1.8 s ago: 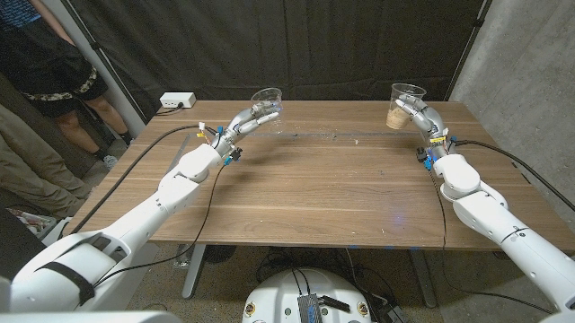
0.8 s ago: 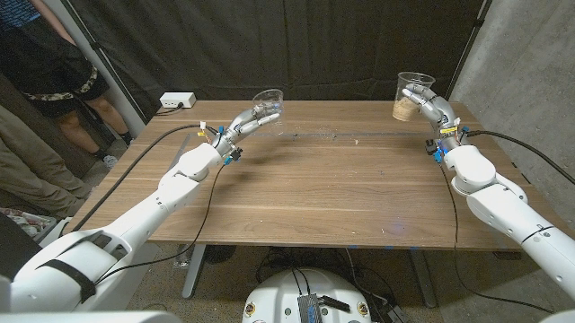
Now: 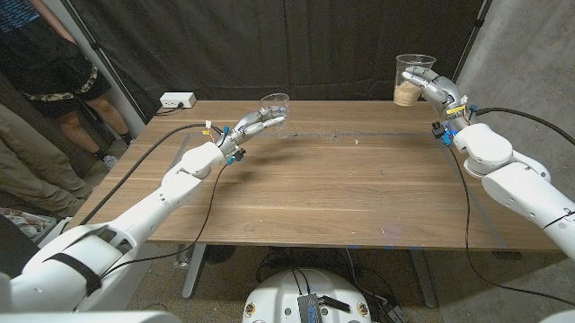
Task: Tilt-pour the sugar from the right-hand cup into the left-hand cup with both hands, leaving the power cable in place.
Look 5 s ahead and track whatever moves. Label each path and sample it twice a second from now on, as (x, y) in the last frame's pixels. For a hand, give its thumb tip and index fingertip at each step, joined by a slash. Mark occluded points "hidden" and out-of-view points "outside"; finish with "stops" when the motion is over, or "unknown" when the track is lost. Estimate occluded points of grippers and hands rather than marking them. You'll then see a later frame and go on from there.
clear plastic cup: (277, 115) (279, 116) (282, 117) (285, 118) (288, 118) (291, 118) (293, 120) (295, 121) stops
clear plastic cup: (411, 80) (409, 67) (405, 62) (400, 56) (390, 53) (381, 52) (373, 55) (363, 58) (352, 61) (346, 66) (340, 73)
light brown sugar: (407, 94) (405, 83) (402, 77) (399, 72) (390, 69) (382, 69) (376, 71) (367, 74) (358, 77) (352, 82) (348, 88)
left robot hand: (285, 118)/(283, 109) (287, 119)/(286, 110) (289, 120)/(289, 111) (292, 120)/(293, 112) (296, 119)/(296, 112) (298, 120)/(299, 113) (300, 122)/(301, 114) (302, 124)/(303, 116) stops
right robot hand: (402, 74)/(407, 69) (400, 61)/(404, 57) (396, 55)/(400, 51) (391, 50)/(396, 46) (381, 47)/(386, 43) (372, 48)/(376, 42) (364, 51)/(369, 45) (354, 55)/(359, 48) (344, 59)/(349, 52) (338, 64)/(342, 57) (332, 73)/(335, 66)

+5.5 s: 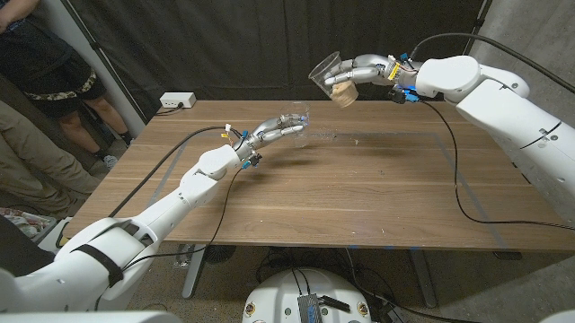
clear plastic cup: (296, 124) (298, 125) (301, 127) (302, 127) (303, 128) (303, 128) (305, 129) stops
clear plastic cup: (334, 80) (333, 85) (332, 90) (330, 94) (330, 97) (332, 100) stops
light brown sugar: (343, 94) (343, 98) (343, 102) (342, 105) stops
left robot hand: (303, 127)/(305, 118) (304, 129)/(307, 119) (306, 130)/(309, 121) (307, 131)/(310, 122) (307, 132)/(310, 123) (307, 133)/(311, 124) stops
right robot hand: (325, 83)/(327, 74) (324, 89)/(325, 81) (323, 95)/(323, 87) (322, 99)/(322, 92) (322, 103)/(321, 95) (323, 108)/(322, 100) stops

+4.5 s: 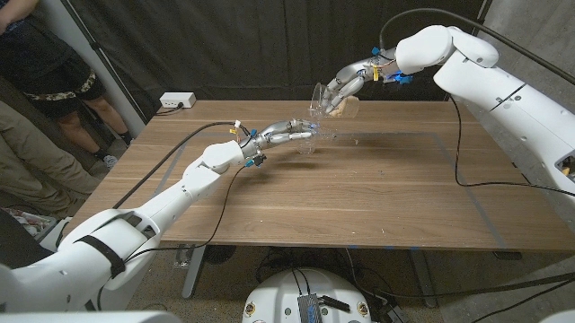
right robot hand: (327, 111)/(323, 103) (326, 111)/(323, 103) (326, 112)/(323, 104) (327, 114)/(323, 106) (330, 116)/(326, 108) (333, 118)/(328, 110) (334, 118)/(329, 110) stops

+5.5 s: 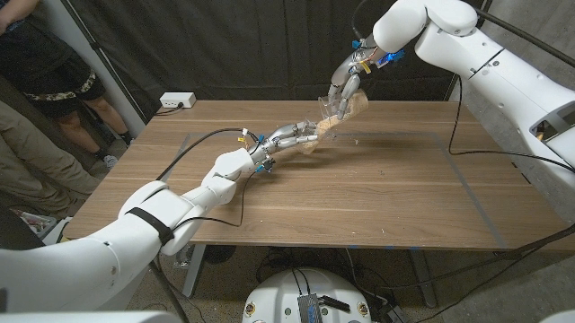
light brown sugar: (329, 124) (314, 138) (314, 139) (314, 140) stops

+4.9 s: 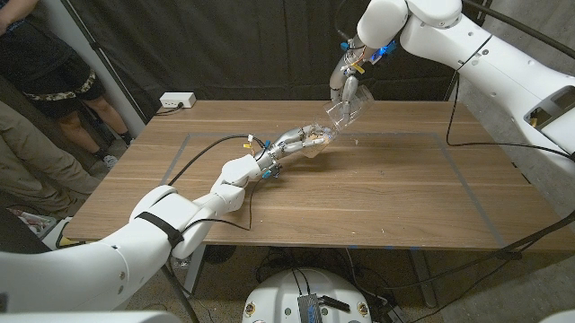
clear plastic cup: (318, 139) (318, 136) (317, 132) (317, 129) (313, 123) (308, 118) (303, 115) (298, 112) (293, 109) (288, 106) (284, 103)
clear plastic cup: (349, 107) (351, 98) (353, 88) (356, 79) (360, 74) (364, 72) (367, 72) (371, 74) (375, 76) (376, 81) (377, 86)
light brown sugar: (314, 144) (314, 142) (313, 140) (312, 137) (308, 132) (304, 128) (300, 125) (296, 122) (292, 118) (287, 116) (283, 114)
left robot hand: (323, 141)/(326, 131) (322, 139)/(324, 129) (320, 137)/(323, 126) (318, 135)/(321, 124) (314, 129)/(317, 118) (309, 126)/(313, 113) (305, 123)/(308, 110) (301, 120)/(303, 107) (296, 117)/(297, 104) (292, 114)/(293, 100) (287, 111)/(289, 97)
right robot hand: (346, 118)/(337, 109) (347, 108)/(340, 97) (347, 97)/(342, 86) (348, 86)/(345, 75) (350, 82)/(349, 72) (353, 77)/(355, 67) (357, 75)/(360, 67) (362, 76)/(365, 68) (367, 77)/(370, 70) (367, 82)/(372, 75) (367, 86)/(373, 80)

